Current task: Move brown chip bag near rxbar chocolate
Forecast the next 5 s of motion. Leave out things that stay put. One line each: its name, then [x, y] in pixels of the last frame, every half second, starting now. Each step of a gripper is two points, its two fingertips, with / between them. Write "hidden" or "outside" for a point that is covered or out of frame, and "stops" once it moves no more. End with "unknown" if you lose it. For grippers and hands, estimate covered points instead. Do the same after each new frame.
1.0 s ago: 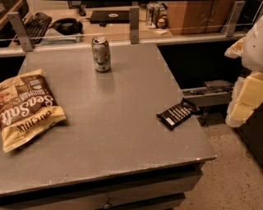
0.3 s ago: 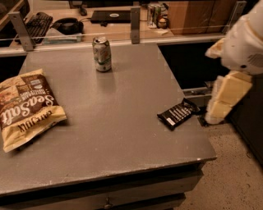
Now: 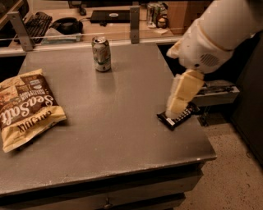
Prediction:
brown chip bag: [27, 107] [27, 107] [27, 107] [27, 107] [27, 107] [26, 107] [24, 107] [29, 100] [35, 95] [52, 93] [72, 91]
robot gripper with yellow fingers: [171, 116]/[168, 55] [129, 114]/[129, 55] [125, 112]/[125, 53] [86, 118]/[89, 62] [52, 126]/[59, 73] [28, 131]/[38, 87] [18, 129]/[24, 98] [25, 118]/[28, 102] [31, 107]/[33, 97] [50, 103]/[51, 94] [74, 101]/[74, 91]

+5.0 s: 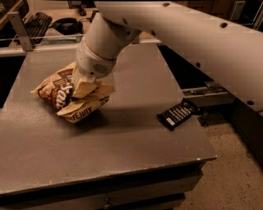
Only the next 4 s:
brown chip bag: [72, 91] [94, 88] [116, 85] [127, 83] [138, 81] [146, 81] stops
robot gripper with yellow fingers: [74, 101]/[74, 91] [99, 97]/[98, 87] [125, 92]/[123, 83] [137, 90]/[134, 81] [149, 89]/[145, 79] [159, 90]/[152, 74] [166, 98]/[150, 63] [177, 96]/[160, 53] [189, 95]/[170, 43]

